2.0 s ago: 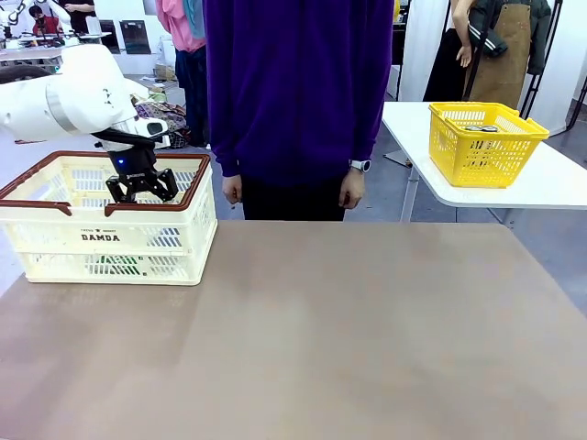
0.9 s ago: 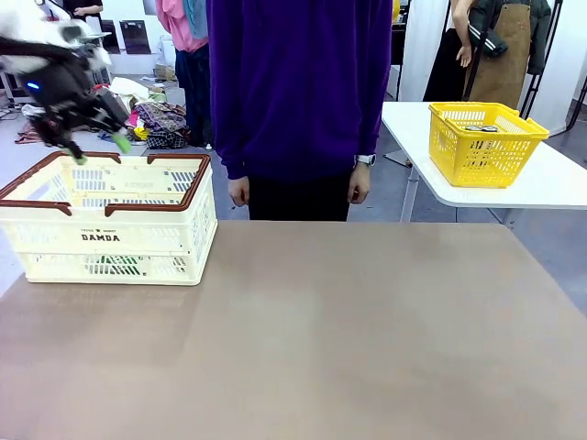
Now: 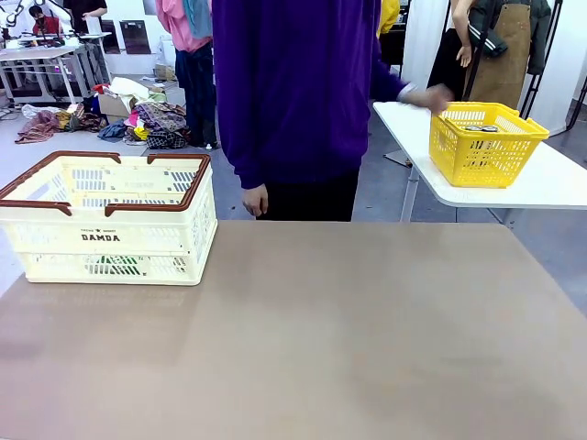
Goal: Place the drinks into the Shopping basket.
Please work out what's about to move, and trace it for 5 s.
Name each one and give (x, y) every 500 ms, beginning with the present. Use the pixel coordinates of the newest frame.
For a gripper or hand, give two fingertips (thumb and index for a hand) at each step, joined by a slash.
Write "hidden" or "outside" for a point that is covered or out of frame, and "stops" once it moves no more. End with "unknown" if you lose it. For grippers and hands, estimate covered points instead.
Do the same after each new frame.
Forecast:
green soda can: (471, 147) (477, 125) (492, 71) (464, 196) (444, 303) (443, 321) stops
blue soda can: (486, 148) (486, 148) (486, 148) (486, 148) (486, 148) (486, 148) (486, 148) (486, 148) (486, 148) (486, 148) (491, 123)
hand on the left: (264, 212)/(258, 215) (259, 211)/(253, 215) (249, 207)/(243, 211) (239, 194)/(234, 197) (243, 174)/(239, 177) (249, 184)/(244, 187) (255, 200)/(250, 204) (259, 204)/(255, 208) (255, 203)/(250, 206) (257, 208)/(250, 212) (249, 205)/(243, 209)
hand on the right: (437, 112)/(449, 104) (466, 108)/(490, 109) (481, 65)/(505, 63) (449, 203)/(488, 209) (420, 312)/(470, 328) (391, 267)/(420, 277) (369, 205)/(374, 208) (373, 208)/(378, 210) (383, 189)/(391, 191) (461, 139)/(481, 140) (485, 118)/(503, 110)
robot's right gripper: outside outside outside outside outside outside outside (540, 222)/(526, 177) (493, 253)/(449, 245) (492, 255)/(449, 245) (484, 290)/(436, 282)

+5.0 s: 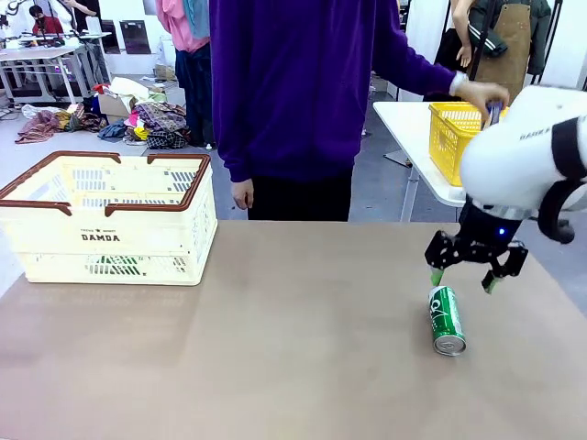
blue soda can: (491, 123) (374, 165) (294, 280) (292, 295) (290, 311) (289, 317) stops
hand on the left: (249, 205)/(243, 209) (245, 203)/(238, 207) (236, 188)/(231, 191) (243, 195)/(237, 198) (249, 202)/(243, 206) (257, 202)/(251, 205) (256, 200)/(251, 203) (253, 197)/(248, 202) (238, 198)/(233, 202) (238, 204)/(233, 208) (238, 207)/(233, 211)
hand on the right: (485, 118)/(503, 110) (362, 154)/(386, 156) (287, 249)/(299, 272) (318, 225)/(327, 240) (348, 201)/(354, 207) (366, 208)/(371, 212) (361, 209)/(368, 214) (360, 198)/(365, 204) (340, 208)/(346, 212) (337, 210)/(343, 214) (338, 212)/(344, 216)
robot's right gripper: (484, 290)/(436, 282) (478, 322)/(430, 314) outside/(578, 247) outside outside (502, 284)/(459, 264) (478, 292)/(431, 292) (477, 295)/(430, 295) (477, 327)/(429, 323) (469, 333)/(426, 329) (458, 336)/(434, 333)

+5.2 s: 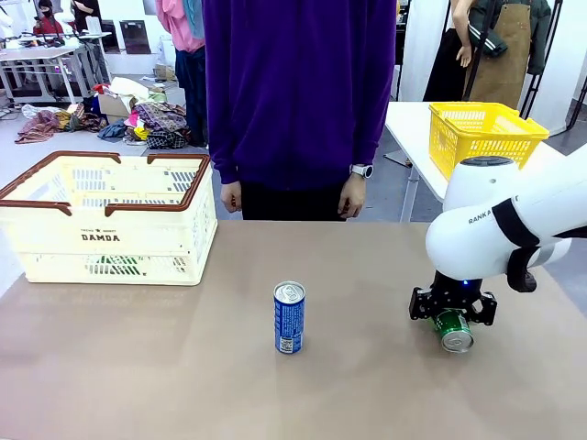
green soda can: (449, 319) (467, 275) (486, 238) (471, 231) (409, 217) (316, 225) (223, 233) (225, 256) (228, 285) (236, 296) (238, 300)
robot's right gripper: (456, 337)/(436, 335) (464, 303)/(443, 301) (499, 246)/(474, 244) (494, 261)/(469, 259) (381, 203)/(360, 202) (245, 240)/(225, 242) (238, 248)/(218, 250) (242, 262)/(223, 264) (242, 302)/(223, 302) (248, 313)/(230, 312) (250, 310)/(228, 308)

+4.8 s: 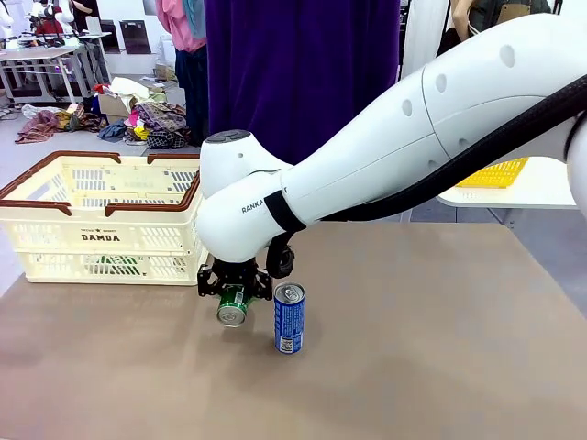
green soda can: (236, 296) (243, 305) stops
robot's right gripper: (247, 312)/(229, 310) (257, 307)/(222, 304) (258, 299)/(216, 295) (284, 238)/(237, 230) (320, 205)/(267, 187) (320, 205)/(267, 187) (325, 205)/(272, 180) (395, 176)/(352, 134) (527, 178)/(551, 101) outside (574, 274)/outside

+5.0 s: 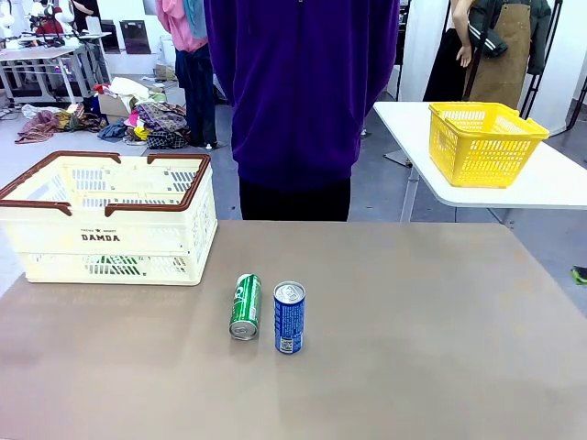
green soda can: (246, 306) (246, 306) (246, 306) (246, 306) (246, 306) (246, 306) (246, 306) (246, 306) (246, 306) (247, 306) (248, 294)
robot's left gripper: outside outside (42, 147)/(28, 197) (213, 188)/(170, 209) (228, 216)/(185, 229) (231, 212)/(188, 225) (262, 248)/(218, 255) (275, 288)/(233, 289) (273, 307)/(232, 307) (269, 308)/(235, 309) (265, 314)/(246, 315)
robot's right gripper: (574, 274)/outside (585, 269)/outside stops

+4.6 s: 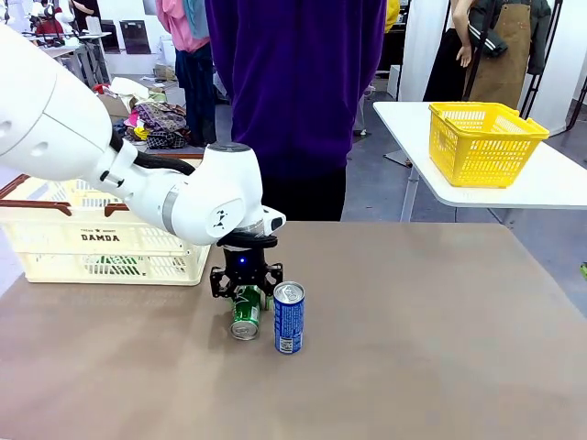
green soda can: (247, 306) (248, 291) (244, 257) (238, 214) (231, 203) (167, 176) (29, 120) (49, 130) (76, 139) (102, 160) (135, 185)
robot's left gripper: (268, 309)/(239, 309) (265, 313)/(248, 313) (260, 267)/(242, 267) (266, 208)/(245, 209) (270, 211)/(250, 212) (184, 166)/(164, 168) (65, 130)/(44, 134) (77, 136)/(57, 140) (100, 142)/(82, 144) (124, 164)/(109, 166) (154, 191)/(141, 192)

